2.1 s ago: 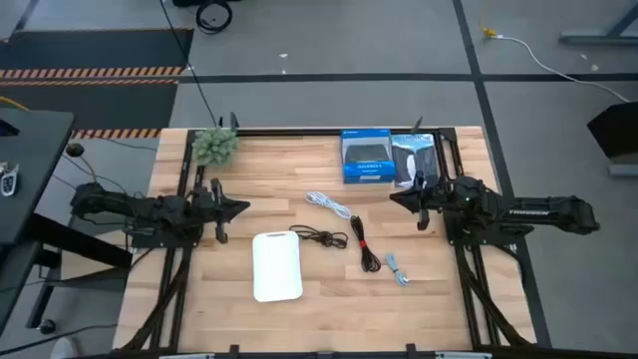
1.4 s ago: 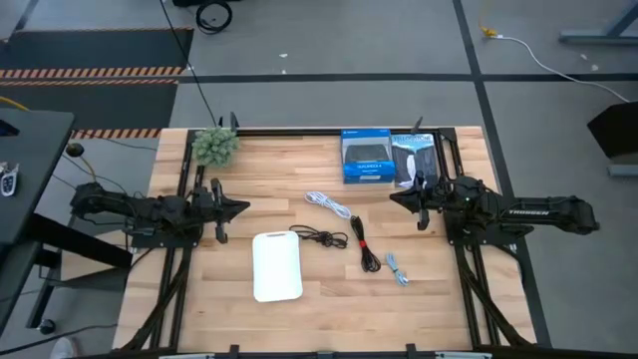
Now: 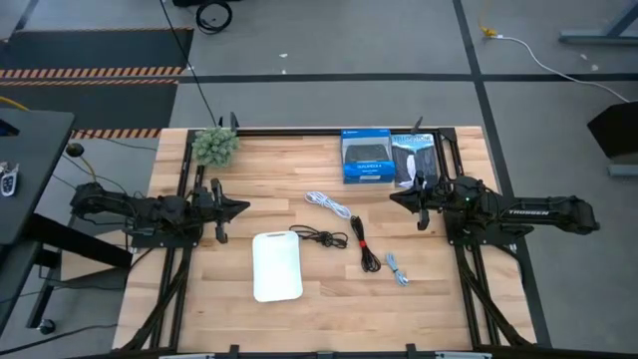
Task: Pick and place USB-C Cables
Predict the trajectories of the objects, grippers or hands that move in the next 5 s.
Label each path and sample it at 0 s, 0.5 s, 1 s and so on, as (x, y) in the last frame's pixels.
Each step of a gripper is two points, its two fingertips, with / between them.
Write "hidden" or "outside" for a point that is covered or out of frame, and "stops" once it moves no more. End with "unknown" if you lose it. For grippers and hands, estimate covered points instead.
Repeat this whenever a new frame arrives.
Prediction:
right gripper: (389, 195)/(389, 197) (391, 189)/(391, 191) (393, 183)/(393, 185) (396, 176)/(396, 178) (401, 169)/(401, 171) (396, 170)/(396, 172) (368, 174)/(368, 176) (337, 197)/(337, 199) (333, 208)/(332, 211) (344, 208)/(339, 219) (338, 198)/(331, 211)

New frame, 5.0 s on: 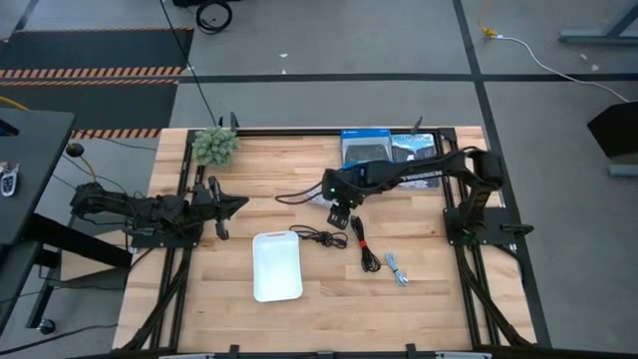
white bundled cable: (328, 204) (328, 204) (328, 204) (331, 203) (327, 198) (322, 188) (311, 179) (294, 173) (281, 171) (274, 176) (266, 191)
right gripper: (338, 198)/(331, 211) (334, 198)/(327, 210) (334, 201)/(328, 210) (332, 202)/(330, 206) (328, 196)/(326, 200) (322, 186)/(320, 190) (311, 178)/(309, 182) (294, 175)/(292, 179) (281, 176)/(279, 180) (273, 182)/(272, 186) (268, 193)/(266, 197)

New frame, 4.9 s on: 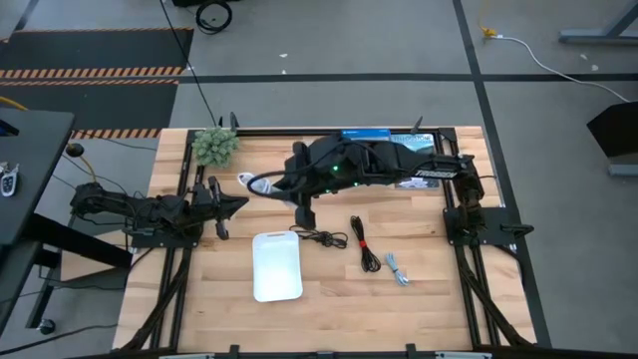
white bundled cable: (267, 188) (257, 205) (257, 221) (261, 234) (269, 245) (276, 256) (281, 265) (285, 270) (274, 271) (265, 273) (277, 274)
right gripper: (269, 190)/(267, 194) (259, 206)/(257, 210) (258, 221)/(257, 225) (261, 232)/(262, 236) (268, 240)/(270, 244) (275, 249)/(278, 252) (279, 255)/(283, 257) (282, 259)/(286, 261) (269, 258)/(273, 260) (259, 262)/(263, 264) (272, 268)/(276, 270)

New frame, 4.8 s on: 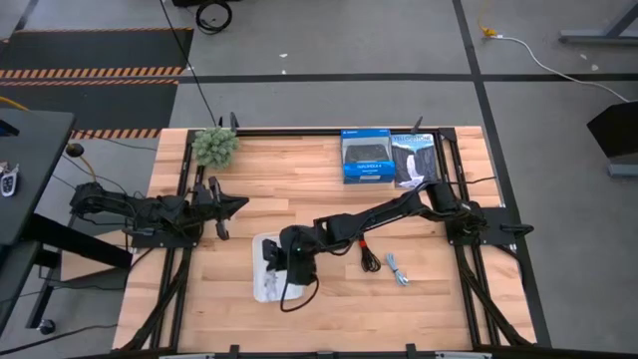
white bundled cable: (273, 275) (282, 273) (288, 272) (291, 272) (290, 274) stops
white plastic tray: (277, 266) (278, 266) (283, 267) (291, 270) (288, 271) stops
right gripper: (268, 268)/(272, 270) (278, 268)/(282, 270) (284, 267)/(290, 270) (283, 266)/(296, 272) (281, 266)/(296, 273) (282, 260)/(296, 268) (293, 246)/(306, 255) (311, 233)/(323, 243) (330, 220)/(341, 231) (347, 221)/(350, 234) (362, 231)/(353, 245)

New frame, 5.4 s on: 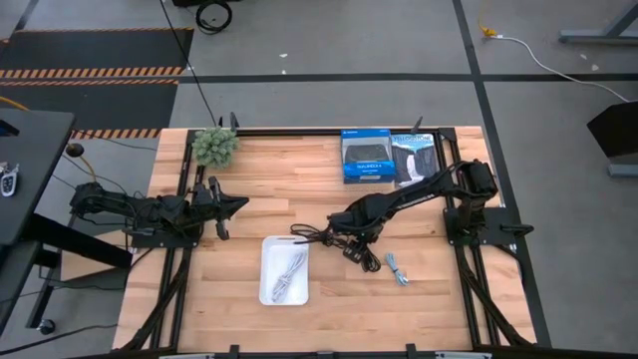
black cable with red tie: (365, 244) (366, 244) (367, 242) (359, 216) (347, 183) (337, 153) (338, 130) (336, 130) (337, 136) (314, 161) (293, 186)
right gripper: (368, 237)/(355, 249) (368, 240)/(361, 247) (368, 239)/(364, 243) (360, 214)/(356, 218) (347, 180)/(344, 184) (335, 152)/(334, 156) (334, 132)/(334, 136) (331, 133)/(331, 137) (332, 140)/(332, 144) (309, 165)/(309, 169) (288, 189)/(289, 193)

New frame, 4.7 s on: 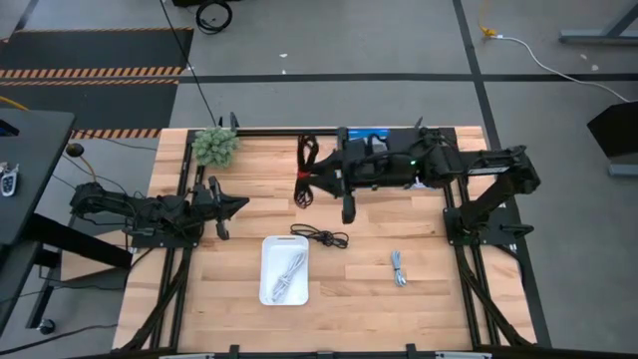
black cable with red tie: (305, 172) (284, 196) (271, 221) (271, 241) (285, 257) (293, 267) (288, 267) (280, 263) (278, 262) (283, 263) (293, 265)
right gripper: (300, 175)/(300, 178) (281, 199)/(281, 203) (268, 223)/(270, 227) (269, 242)/(271, 245) (285, 257)/(283, 261) (293, 266)/(290, 270) (288, 265)/(285, 269) (279, 261)/(278, 265) (275, 260)/(277, 264) (279, 262)/(282, 265) (289, 264)/(293, 267)

